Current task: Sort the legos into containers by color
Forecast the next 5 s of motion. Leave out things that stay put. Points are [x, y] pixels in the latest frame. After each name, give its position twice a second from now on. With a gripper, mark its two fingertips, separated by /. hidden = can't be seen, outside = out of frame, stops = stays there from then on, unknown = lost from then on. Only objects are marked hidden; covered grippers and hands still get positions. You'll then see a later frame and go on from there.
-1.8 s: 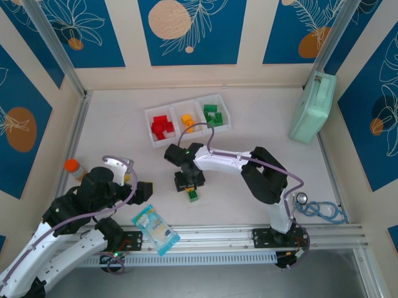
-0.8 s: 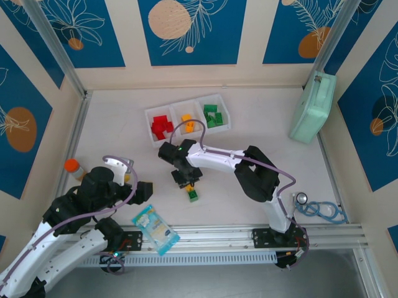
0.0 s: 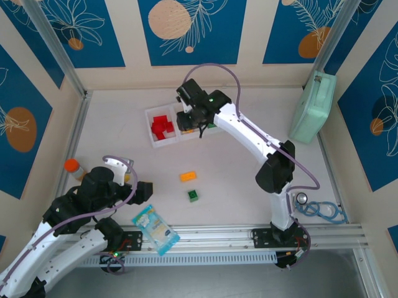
small yellow lego brick: [189, 130] [187, 120] [182, 122] [183, 125] stops
long yellow lego brick: [188, 176] [188, 176] [188, 176] [188, 176] [188, 176] [188, 176] [188, 176] [188, 176] [189, 176] [190, 174] [192, 155]
robot's right gripper: [184, 126]/[189, 124] [187, 115]/[192, 114] [180, 115]/[191, 113] [179, 116]/[198, 112] [182, 140]/[203, 134] [181, 166]/[203, 160] [181, 175]/[200, 170] [179, 179]/[197, 174] [183, 180]/[199, 174] [186, 179]/[198, 174] [186, 158]/[199, 154]

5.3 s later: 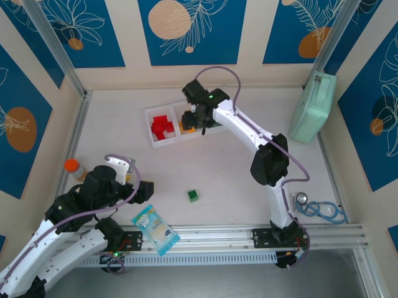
long yellow lego brick: [193, 128] [194, 114] [190, 111] [186, 116] stops
robot's right gripper: [189, 127]/[202, 125] [186, 114]/[197, 114] [181, 109]/[192, 110] [176, 109]/[192, 111] [179, 117]/[199, 118] [188, 179]/[208, 174] [189, 199]/[206, 190] [189, 198]/[198, 193] [187, 186]/[193, 183] [205, 106]/[211, 106] [213, 105]/[218, 105]

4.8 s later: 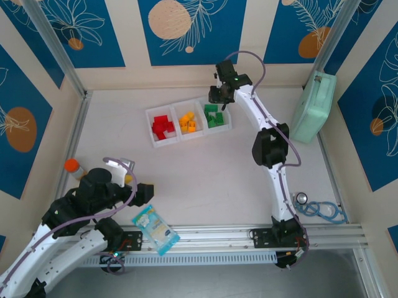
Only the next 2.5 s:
robot's left gripper: [133, 177]/[154, 184] [133, 176]/[154, 183] [129, 173]/[151, 178] [122, 154]/[147, 158] [106, 155]/[129, 152] [113, 144]/[135, 143]
robot's right gripper: [213, 99]/[219, 99] [207, 106]/[220, 107] [215, 104]/[236, 106] [247, 145]/[268, 145] [250, 140]/[271, 138] [252, 140]/[272, 139]

